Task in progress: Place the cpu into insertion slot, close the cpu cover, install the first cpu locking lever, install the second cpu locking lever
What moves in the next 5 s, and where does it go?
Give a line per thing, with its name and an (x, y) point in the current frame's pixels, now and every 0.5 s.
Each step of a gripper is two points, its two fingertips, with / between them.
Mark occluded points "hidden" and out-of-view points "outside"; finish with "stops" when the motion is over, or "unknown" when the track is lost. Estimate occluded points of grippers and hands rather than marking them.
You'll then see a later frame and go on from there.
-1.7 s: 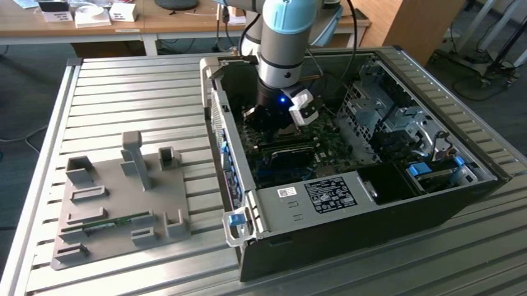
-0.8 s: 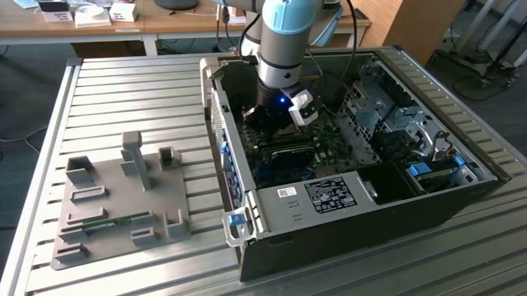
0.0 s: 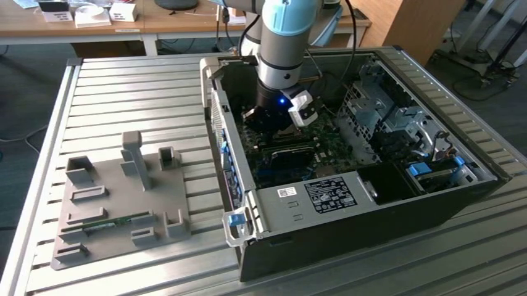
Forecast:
gripper: (269, 141)/(268, 141) (269, 141)/(268, 141) (269, 141)/(268, 141) (269, 140)/(269, 140) (269, 138)/(269, 138) (269, 136)/(269, 136) (270, 135)/(269, 135) (270, 135)/(270, 135) (274, 135)/(274, 135) (279, 134)/(279, 134) (284, 133)/(284, 133)

